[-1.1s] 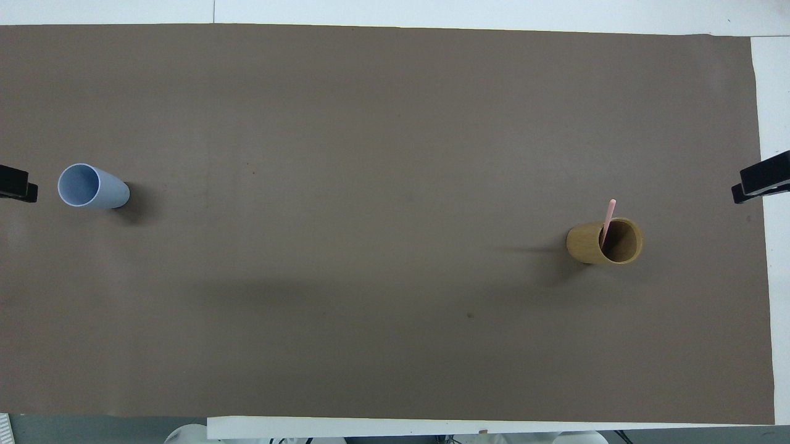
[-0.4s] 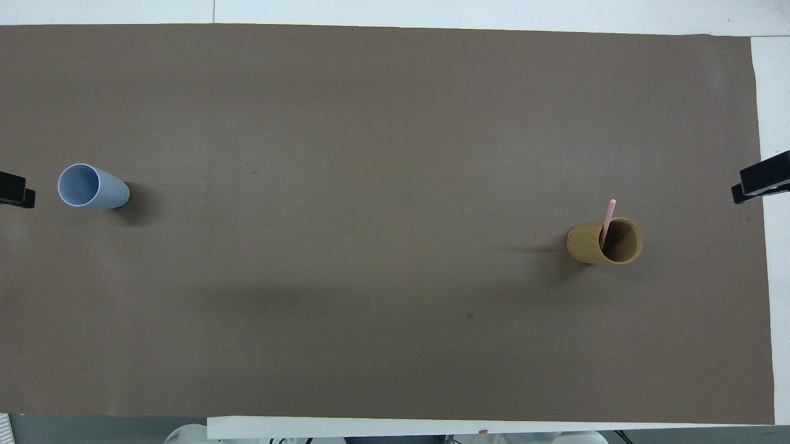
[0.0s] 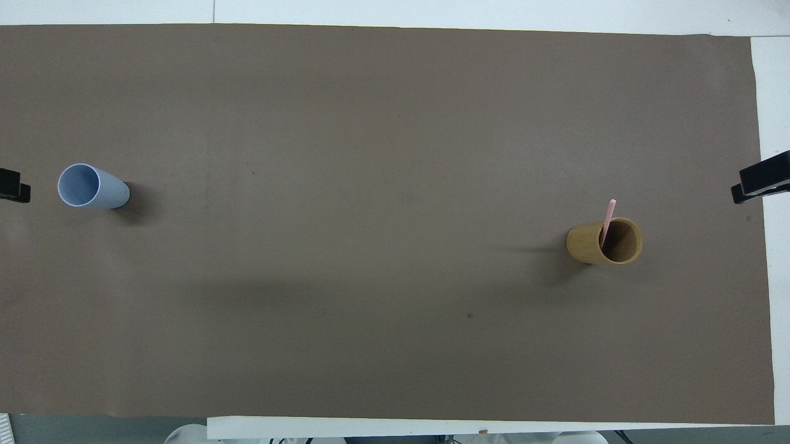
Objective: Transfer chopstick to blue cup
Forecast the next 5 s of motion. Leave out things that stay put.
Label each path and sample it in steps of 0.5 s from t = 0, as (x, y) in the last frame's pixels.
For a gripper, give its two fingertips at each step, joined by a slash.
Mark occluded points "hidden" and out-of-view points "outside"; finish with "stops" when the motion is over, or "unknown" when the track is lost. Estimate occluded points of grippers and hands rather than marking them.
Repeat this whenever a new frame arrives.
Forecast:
blue cup: (94, 186) (94, 186) (94, 186) (97, 185) (185, 177) (272, 194) (298, 218) stops
robot's left gripper: (19, 192)/outside (27, 189)/outside (71, 182)/(22, 192) (70, 185)/(57, 188) (162, 176)/(160, 177) (262, 203)/(260, 204) (287, 209)/(267, 217) (269, 181)/(222, 204) (97, 158)/(33, 176) (67, 171)/outside (56, 193)/outside
robot's right gripper: outside/(737, 195) outside/(736, 195) outside/(736, 195) outside/(732, 194) (710, 168)/(646, 175) (644, 166)/(597, 197) (639, 181)/(604, 216) (618, 191)/(591, 218) (605, 201)/(592, 213) (599, 207)/(596, 210) (614, 190)/(611, 193)

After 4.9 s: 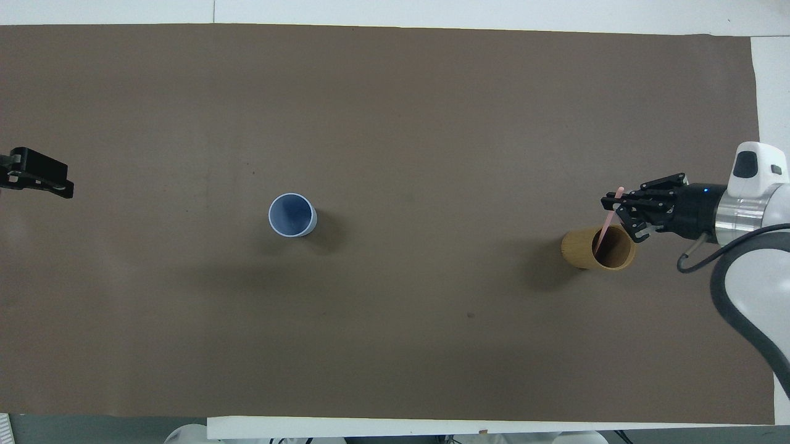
pink chopstick: (607, 222) (631, 200) (492, 185) (355, 192) (310, 197) hidden hidden hidden hidden (311, 206) (311, 206)
robot's left gripper: (63, 189)/outside (53, 195)/outside stops
robot's right gripper: (604, 198)/(601, 201) (635, 166)/(631, 169) (491, 143)/(485, 144) (358, 150)/(352, 150) (307, 118)/(301, 118) (272, 121)/(266, 122) (274, 116)/(268, 117) (277, 129)/(272, 130) (298, 130)/(247, 136) (469, 76)/(394, 71) (750, 113)/(673, 101)

